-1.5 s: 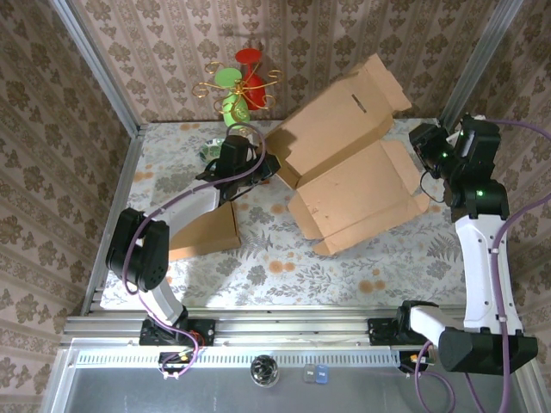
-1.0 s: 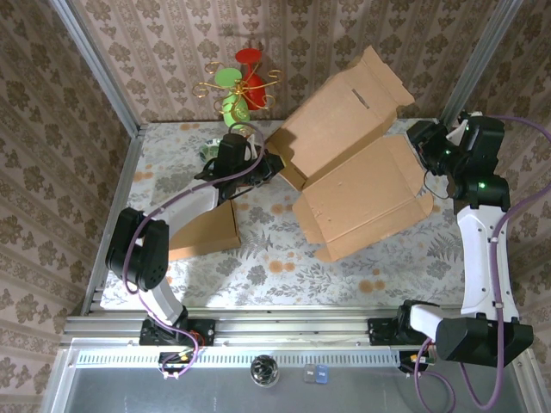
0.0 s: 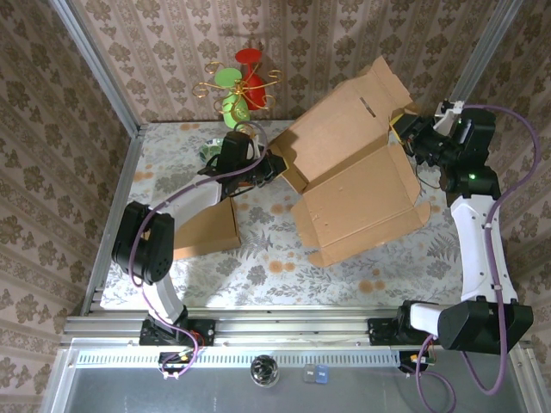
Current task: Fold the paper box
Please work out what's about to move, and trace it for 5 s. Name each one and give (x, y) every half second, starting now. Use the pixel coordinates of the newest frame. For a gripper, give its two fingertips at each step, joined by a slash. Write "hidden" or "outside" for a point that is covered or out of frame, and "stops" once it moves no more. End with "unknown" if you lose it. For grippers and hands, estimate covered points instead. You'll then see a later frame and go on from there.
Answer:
brown cardboard box: (348, 164) (342, 167) (336, 170) (330, 175) (326, 179) (325, 182) (323, 182) (325, 180) (330, 179) (334, 181) (338, 185)
robot's left gripper: (287, 167)/(288, 166) (288, 166)/(289, 166) (278, 157)/(279, 156) (278, 161)/(278, 161) (278, 161)/(278, 161) (277, 161)/(278, 160) (275, 160)/(276, 159) (278, 157)/(278, 157) (279, 158)/(279, 158) (279, 162)/(279, 162) (280, 166)/(281, 165)
robot's right gripper: (392, 121)/(393, 126) (390, 116)/(393, 123) (437, 59)/(441, 67) (387, 86)/(388, 92) (369, 102)/(372, 106) (367, 114)/(373, 116) (364, 118)/(370, 120) (360, 121)/(367, 124) (359, 126)/(371, 127) (355, 131)/(371, 130) (363, 132)/(374, 130)

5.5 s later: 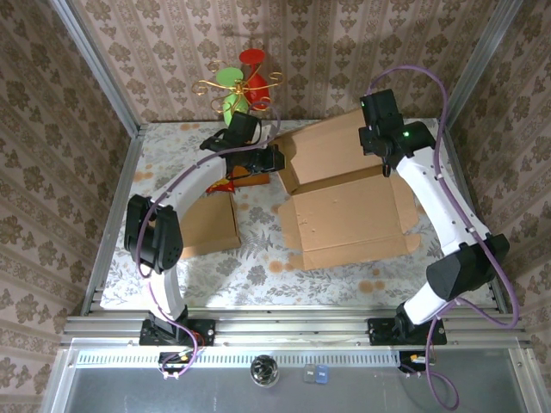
brown cardboard box: (344, 189) (348, 193) (348, 194) (346, 200) (345, 207) (342, 212) (339, 214) (340, 214) (343, 212) (345, 205) (337, 184)
robot's left gripper: (284, 166)/(285, 166) (287, 168)/(288, 168) (287, 166)/(288, 165) (288, 168)/(289, 167) (285, 175)/(287, 175) (284, 187)/(287, 187) (284, 190)/(287, 190) (284, 193)/(297, 192) (287, 187)/(301, 185) (287, 197)/(303, 194) (276, 221)/(292, 213)
robot's right gripper: (381, 135)/(384, 134) (385, 135)/(387, 135) (388, 138)/(394, 138) (389, 139)/(391, 139) (384, 152)/(385, 152) (377, 162)/(378, 162) (375, 165)/(376, 164) (377, 166)/(378, 166) (385, 174)/(386, 174) (402, 178)/(402, 178) (396, 177)/(396, 177)

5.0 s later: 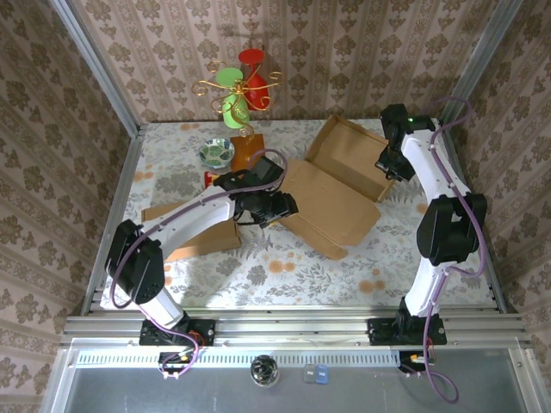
brown cardboard box: (337, 184) (332, 186) (328, 188) (327, 188) (327, 189) (328, 193) (321, 193) stops
robot's left gripper: (277, 220)/(293, 213) (270, 226)/(284, 213) (274, 223)/(287, 211) (269, 226)/(281, 215) (278, 212)/(280, 210) (276, 197)/(276, 197) (275, 180)/(275, 180) (281, 155)/(282, 155) (298, 153)/(299, 153) (305, 153)/(306, 153) (298, 143)/(310, 162)
robot's right gripper: (396, 176)/(396, 176) (390, 193)/(390, 193) (387, 198)/(388, 199) (387, 198)/(387, 198) (385, 205)/(385, 205) (375, 212)/(380, 221) (365, 186)/(373, 200) (348, 145)/(354, 160) (345, 119)/(347, 137) (339, 133)/(340, 139) (346, 146)/(346, 146)

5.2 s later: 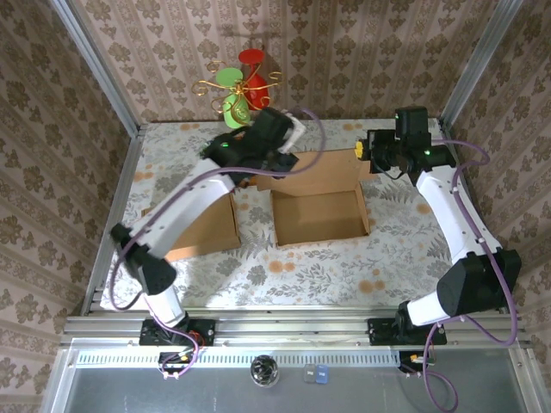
brown cardboard box: (317, 196) (319, 196) (319, 196) (320, 195) (321, 194) (320, 197) (313, 202) (304, 199) stops
robot's left gripper: (269, 143)/(288, 159) (239, 171)/(258, 183) (251, 161)/(265, 172) (259, 168)/(265, 172) (266, 172)/(266, 173) (266, 179)/(267, 179) (253, 180)/(254, 181) (244, 174)/(244, 175) stops
robot's right gripper: (357, 148)/(357, 148) (360, 149)/(360, 150) (360, 151)/(360, 151) (360, 151)/(360, 151) (361, 150)/(361, 151) (357, 134)/(361, 148) (376, 143)/(388, 146) (366, 184)/(382, 181) (356, 176)/(371, 168) (357, 172)/(359, 171) (358, 171)/(359, 171)

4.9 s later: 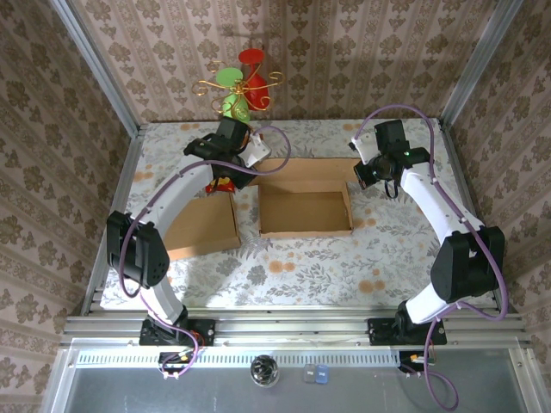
brown cardboard box: (306, 196) (306, 195) (307, 195) (309, 194) (310, 192) (312, 189) (314, 186) (320, 179) (321, 185) (320, 192) (321, 194)
robot's left gripper: (248, 173)/(248, 173) (251, 168)/(251, 169) (255, 168)/(255, 168) (253, 171)/(253, 171) (253, 171)/(253, 171) (254, 170)/(254, 170) (266, 167)/(266, 168) (276, 158)/(277, 158) (279, 167)/(279, 167) (278, 173)/(278, 173) (277, 173)/(277, 174)
robot's right gripper: (358, 172)/(359, 171) (356, 175)/(357, 175) (357, 177)/(368, 174) (364, 170)/(379, 165) (357, 163)/(366, 159) (358, 163)/(359, 162) (362, 167)/(363, 167) (366, 157)/(367, 157) (367, 169)/(368, 169) (358, 178)/(370, 179) (351, 177)/(373, 184)

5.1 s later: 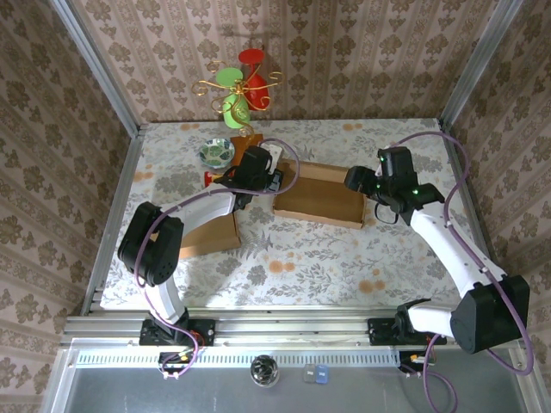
brown cardboard box: (321, 194) (322, 194) (322, 194) (322, 195) (322, 195) (322, 195) (322, 194) (322, 195) (321, 200) (324, 208) (325, 208)
robot's left gripper: (277, 174)/(277, 174) (277, 174)/(277, 174) (277, 173)/(278, 173) (279, 174)/(280, 174) (276, 195)/(283, 196) (269, 217)/(281, 217) (251, 177)/(269, 176) (264, 181)/(282, 181) (267, 203)/(282, 204) (276, 220)/(288, 220) (275, 219)/(287, 219)
robot's right gripper: (350, 177)/(372, 186) (362, 156)/(380, 171) (374, 149)/(385, 165) (362, 172)/(369, 182) (360, 181)/(367, 188) (363, 188)/(372, 195) (371, 191)/(384, 202) (361, 202)/(374, 217) (350, 206)/(361, 222) (355, 210)/(366, 226) (368, 203)/(380, 218)

